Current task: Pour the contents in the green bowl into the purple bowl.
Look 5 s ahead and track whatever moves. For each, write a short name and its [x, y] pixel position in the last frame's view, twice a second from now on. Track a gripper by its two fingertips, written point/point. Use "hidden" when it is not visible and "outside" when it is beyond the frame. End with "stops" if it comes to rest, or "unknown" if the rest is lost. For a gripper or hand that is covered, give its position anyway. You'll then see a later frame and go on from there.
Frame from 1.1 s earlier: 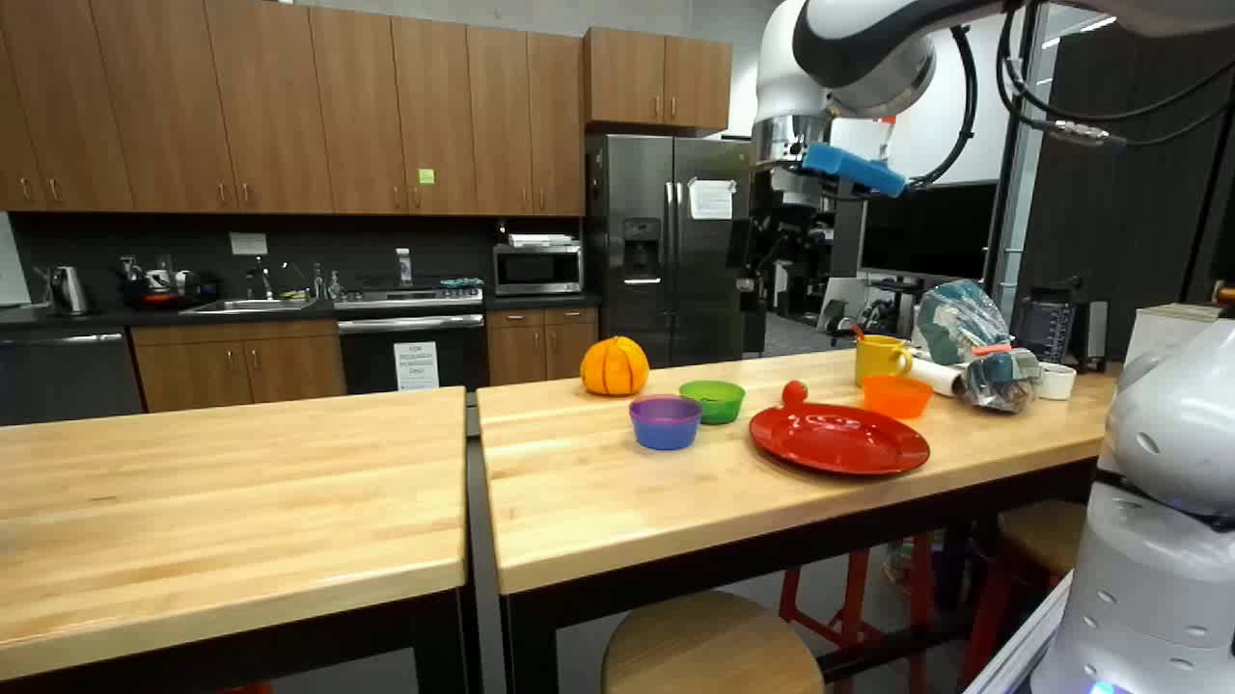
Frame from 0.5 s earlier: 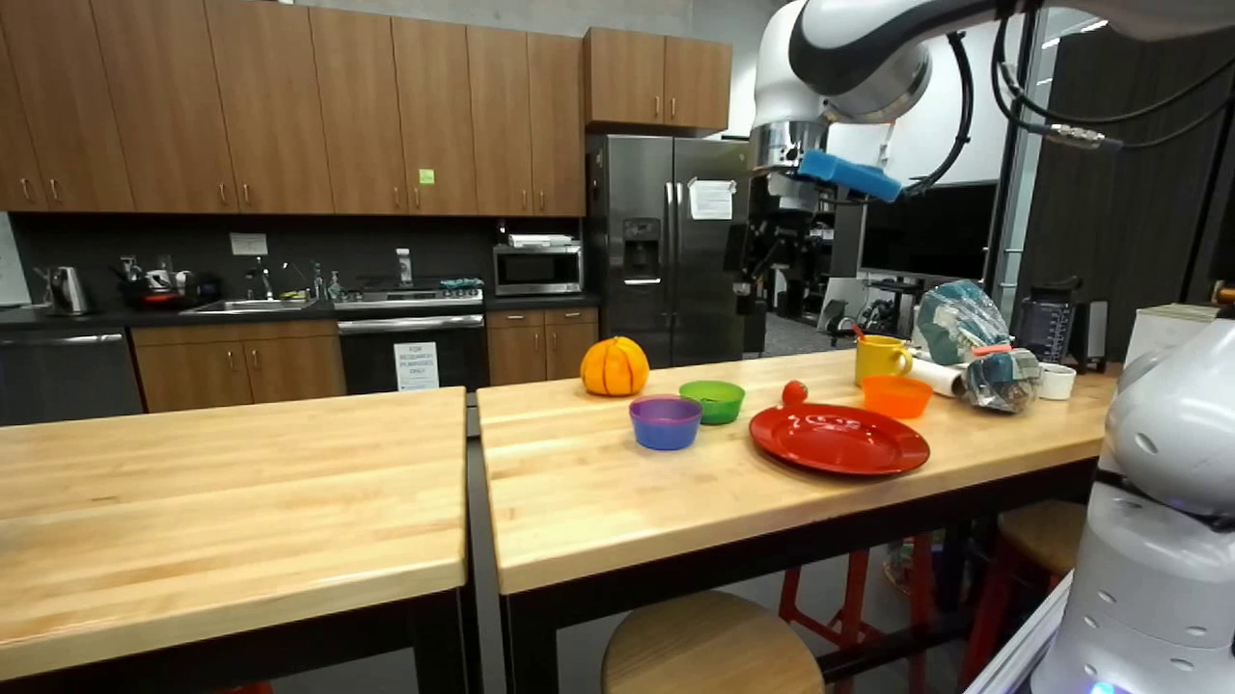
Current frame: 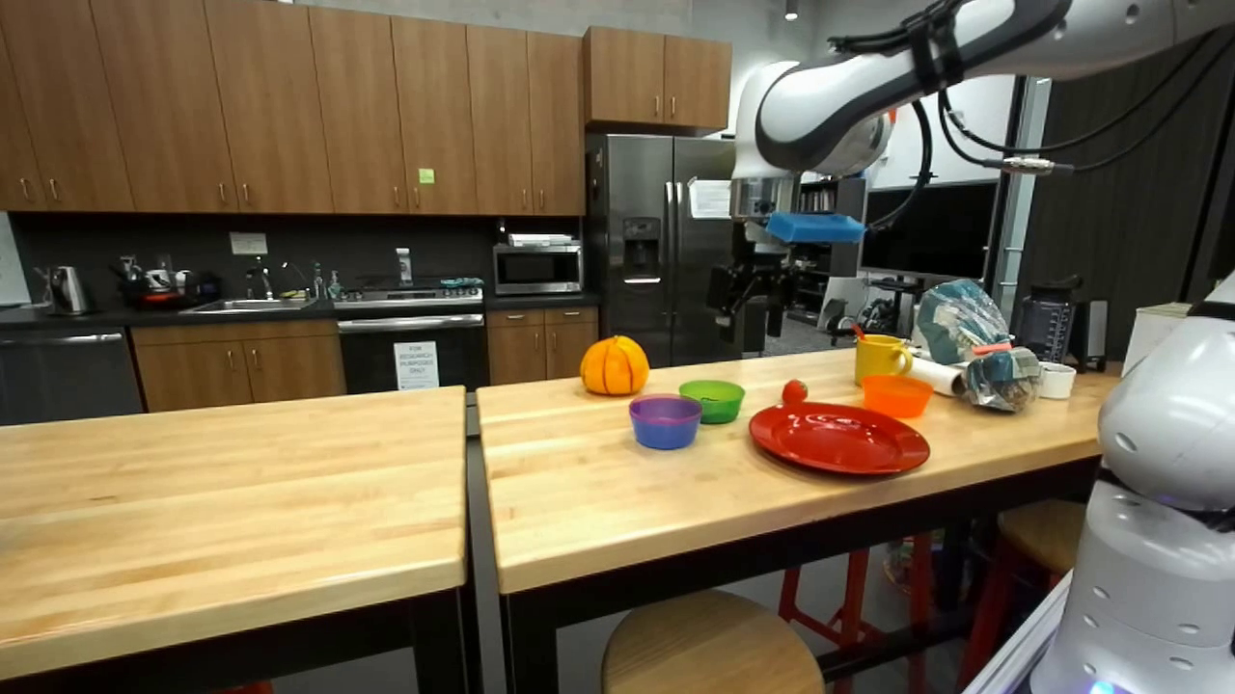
green bowl: [712, 401] [712, 401] [712, 401] [712, 401] [712, 401] [711, 400] [708, 397] [710, 386] [702, 370] [697, 361] [689, 364]
gripper: [771, 340]/[728, 346] [767, 366]/[724, 376] [763, 378]/[718, 385] [762, 378]/[716, 385] [767, 379]/[721, 385] [760, 397]/[728, 399] [741, 397]/[736, 397] [741, 379]/[739, 380] [733, 363]/[731, 363] [728, 346]/[726, 347] [716, 346]/[715, 347]

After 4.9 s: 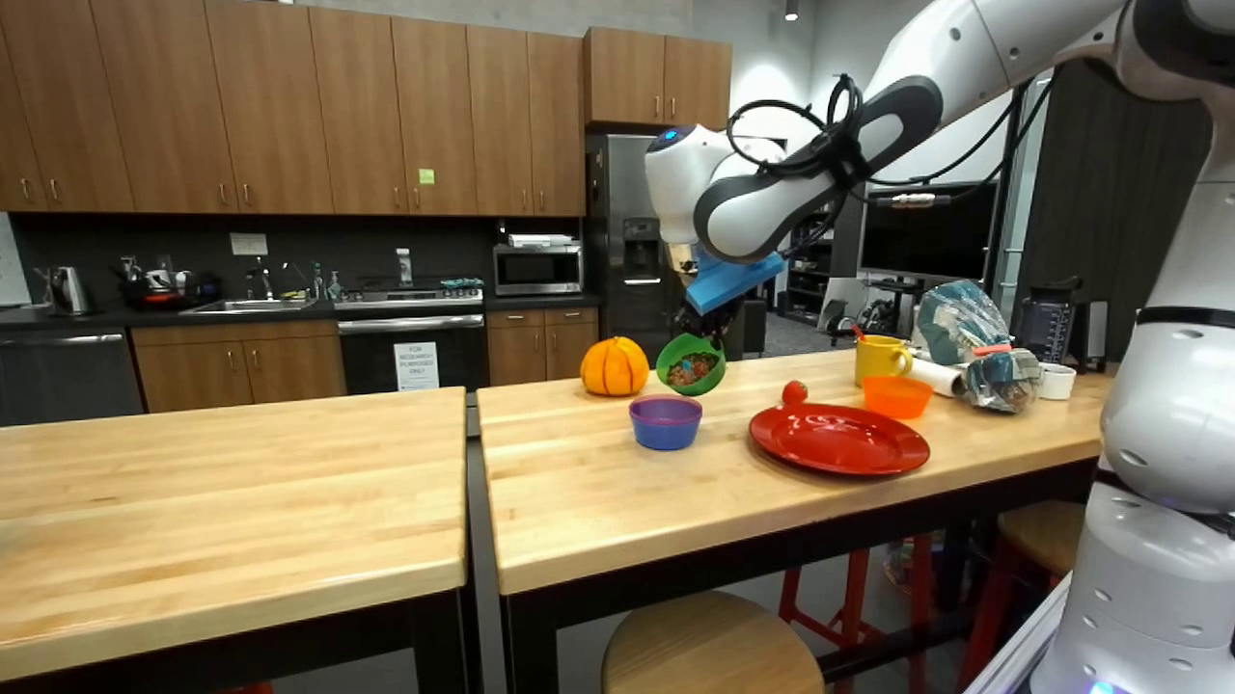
green bowl: [691, 364] [684, 364] [682, 364] [680, 364] [679, 365] [677, 366] [673, 366] hidden hidden [637, 320] [616, 346]
small brown and colored pieces: [691, 368] [682, 372] [676, 380] [670, 388] [667, 401] [666, 414] stops
gripper: [719, 346]/[718, 347] [710, 342]/[708, 343] [705, 341]/[704, 342] [700, 338]/[698, 339] [702, 337]/[701, 338] [698, 333]/[697, 335] [693, 331]/[692, 332] [682, 323]/[681, 324] [676, 315]/[676, 317] [669, 291]/[668, 292] [643, 298]/[641, 299]

